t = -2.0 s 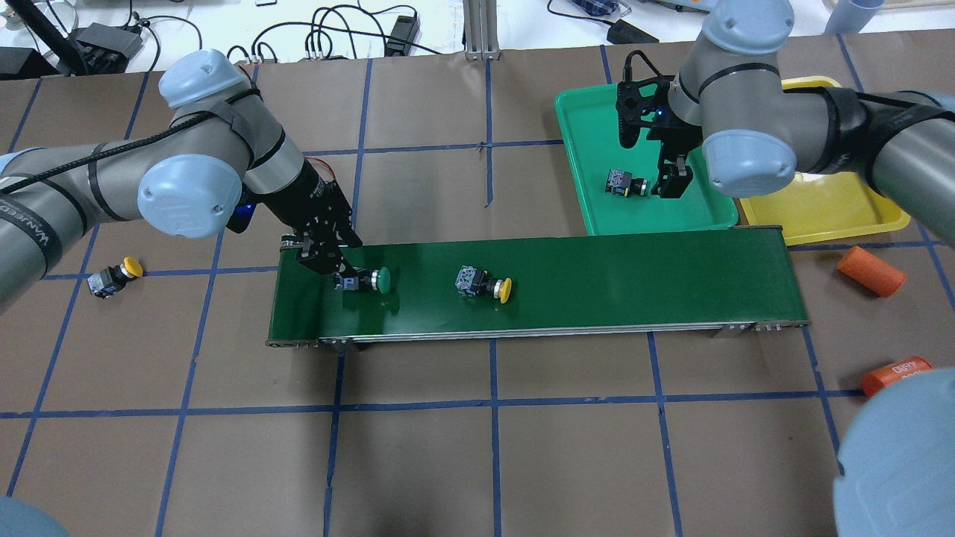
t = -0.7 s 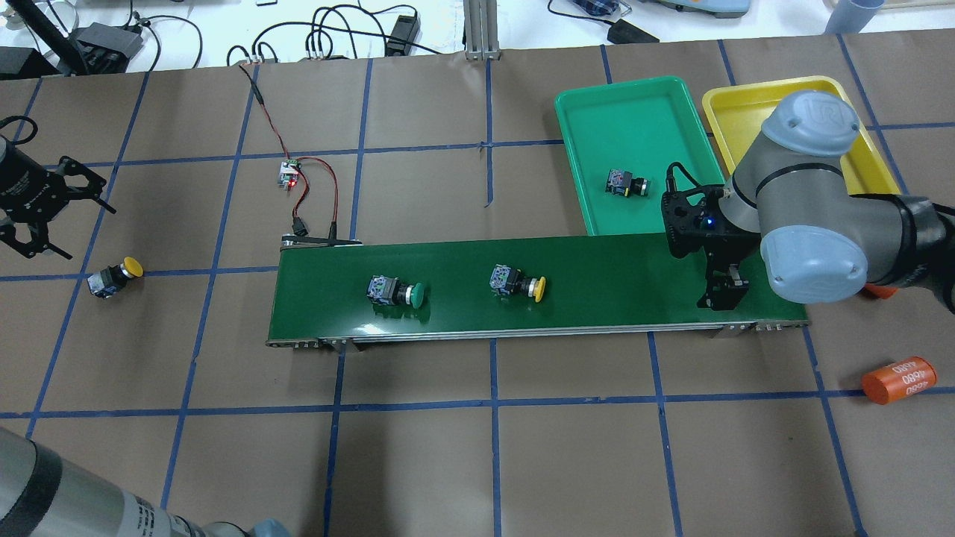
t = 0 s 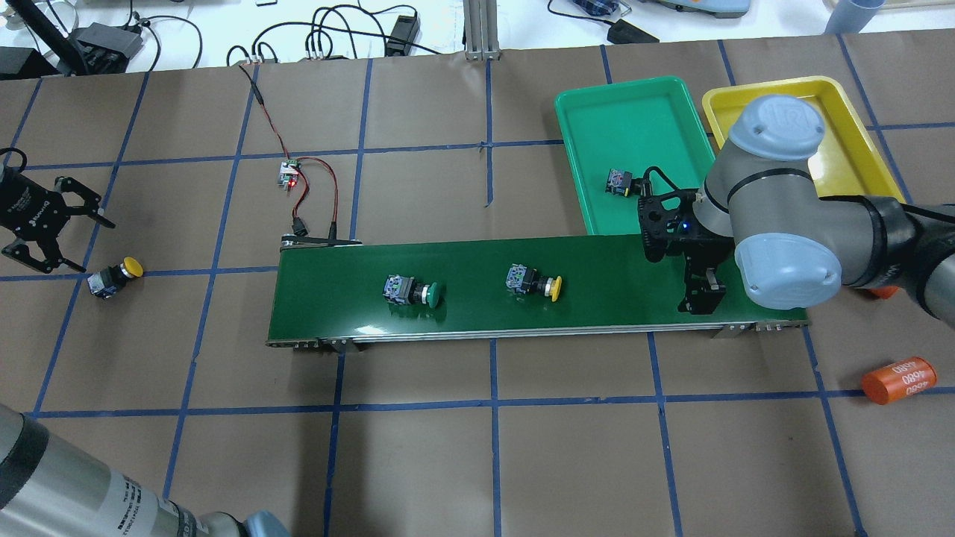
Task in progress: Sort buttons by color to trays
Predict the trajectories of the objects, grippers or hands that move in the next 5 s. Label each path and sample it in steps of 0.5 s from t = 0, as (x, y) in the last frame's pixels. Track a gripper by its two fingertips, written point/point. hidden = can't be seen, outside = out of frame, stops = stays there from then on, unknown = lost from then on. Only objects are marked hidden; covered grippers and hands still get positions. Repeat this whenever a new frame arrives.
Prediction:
yellow push button: (534, 283) (545, 282) (556, 282) (566, 282) (576, 282) (587, 281) (598, 281) (617, 279) (633, 278) (669, 243) (710, 200)
green push button: (412, 292) (423, 292) (434, 292) (444, 291) (454, 291) (465, 290) (476, 290) (495, 288) (509, 288) (522, 287) (534, 287)
yellow push button: (115, 277) (115, 277) (115, 277) (115, 277) (117, 276) (119, 275) (122, 273) (125, 256) (179, 249) (247, 254) (318, 261)
robot's left gripper: (93, 263)/(118, 224) (105, 279)/(132, 237) (103, 283)/(128, 244) (101, 288)/(125, 248) (108, 293)/(131, 253) (116, 295)/(138, 257) (129, 280)/(143, 257) (128, 266)/(142, 244) (166, 259)/(182, 236) (265, 278)/(281, 253) (332, 274)/(349, 250)
robot's right gripper: (684, 305)/(675, 254) (664, 310)/(654, 259) (655, 311)/(648, 260) (653, 311)/(647, 261) (650, 307)/(650, 257) (646, 308)/(654, 259) (644, 309)/(654, 261) (642, 311)/(652, 262) (648, 305)/(656, 263) (664, 273)/(666, 250) (730, 205)/(728, 183)

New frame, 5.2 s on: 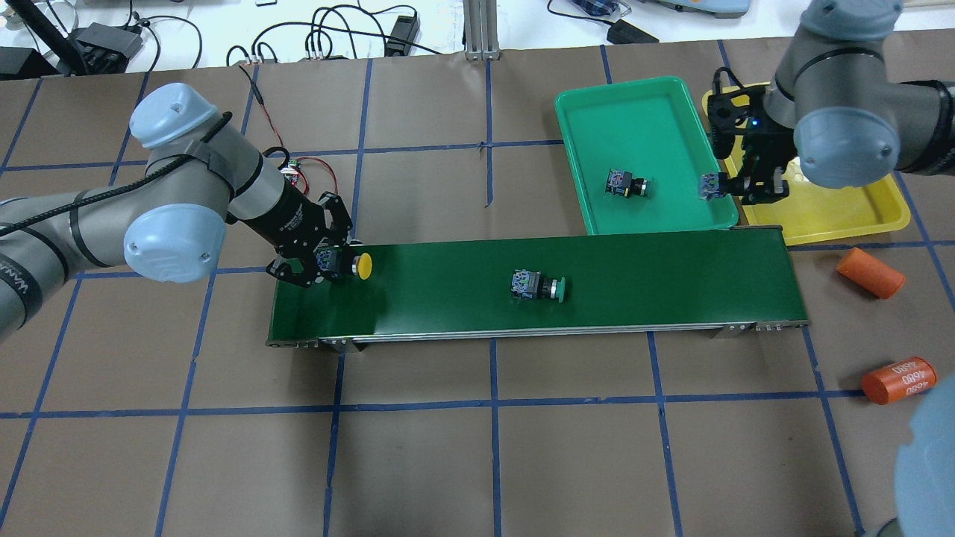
yellow push button: (725, 185) (791, 207) (797, 209) (797, 209) hidden hidden hidden hidden (797, 209) stops
green push button: (539, 286) (552, 285) (568, 285) (582, 283) (595, 283) (608, 283) (621, 278) (634, 272) (651, 211) (684, 186) (688, 182)
yellow push button: (343, 264) (358, 275) (373, 274) (385, 274) (398, 274) (411, 274) (423, 274) (436, 273) (448, 272) (461, 272) (473, 271)
robot's left gripper: (342, 279)/(359, 255) (333, 280)/(360, 238) (296, 235)/(334, 184) (225, 217)/(283, 174) (166, 209)/(244, 184) (149, 196)/(232, 186) (153, 201)/(236, 190) (161, 213)/(242, 202) (160, 222)/(241, 211) (191, 194)/(268, 180) (232, 141)/(308, 129)
robot's right gripper: (768, 198)/(764, 176) (825, 213)/(817, 185) (837, 227)/(821, 180) (808, 274)/(791, 223) (738, 292)/(723, 242) (672, 302)/(662, 251) (649, 310)/(642, 259) (654, 302)/(650, 273) (670, 235)/(666, 214) (717, 174)/(714, 150) (733, 188)/(727, 140)

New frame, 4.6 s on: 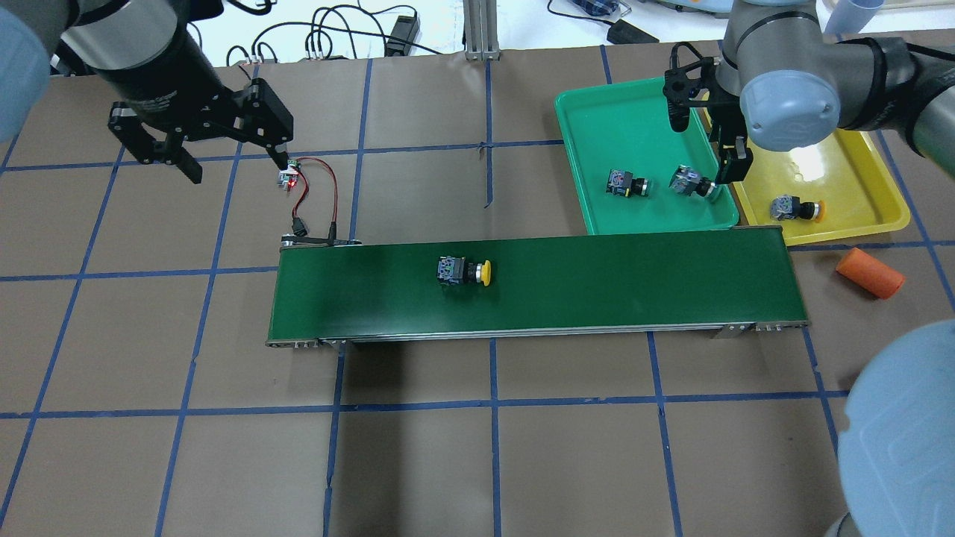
yellow push button: (464, 272) (476, 270) (488, 270) (500, 270) (513, 270) (526, 269) (537, 268) (549, 268) (562, 268) (573, 267) (586, 266)
robot's left gripper: (206, 177)/(282, 164) (235, 134)/(311, 124) (246, 131)/(322, 120) (245, 131)/(322, 120) (242, 133)/(320, 122) (217, 160)/(299, 156) (221, 170)/(303, 164) stops
robot's right gripper: (723, 177)/(719, 143) (737, 200)/(730, 152) (710, 290)/(701, 237) (690, 313)/(680, 259) (686, 308)/(677, 255) (671, 300)/(662, 247) (659, 300)/(652, 247) (635, 300)/(627, 247) (619, 300)/(611, 247) (611, 292)/(604, 238) (610, 290)/(602, 239)

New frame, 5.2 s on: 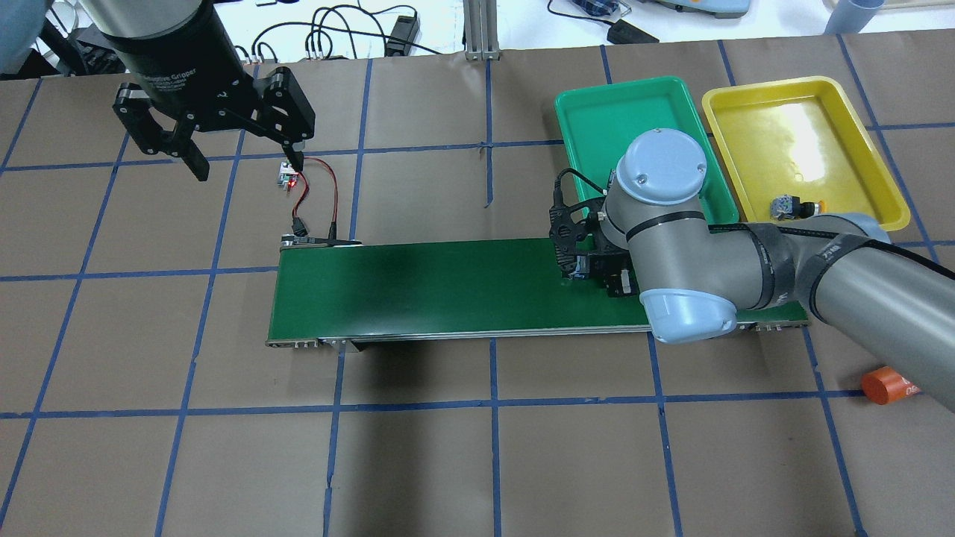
yellow push button: (591, 265) (644, 221) (697, 177) (745, 149) (780, 164) (792, 170) stops
robot's left gripper: (214, 173)/(298, 164) (212, 172)/(296, 164) (213, 173)/(298, 164) (210, 171)/(295, 166) (213, 175)/(296, 170) (215, 177)/(298, 171) (205, 178)/(290, 173) (191, 177)/(277, 171) stops
robot's right gripper: (610, 284)/(603, 245) (621, 252)/(617, 230) (684, 177)/(683, 155) (775, 158)/(770, 137) (811, 169)/(804, 135) (802, 160)/(797, 108) (692, 157)/(706, 99) (607, 178)/(651, 126) (599, 184)/(666, 148) (607, 167)/(691, 147) (607, 145)/(692, 127)

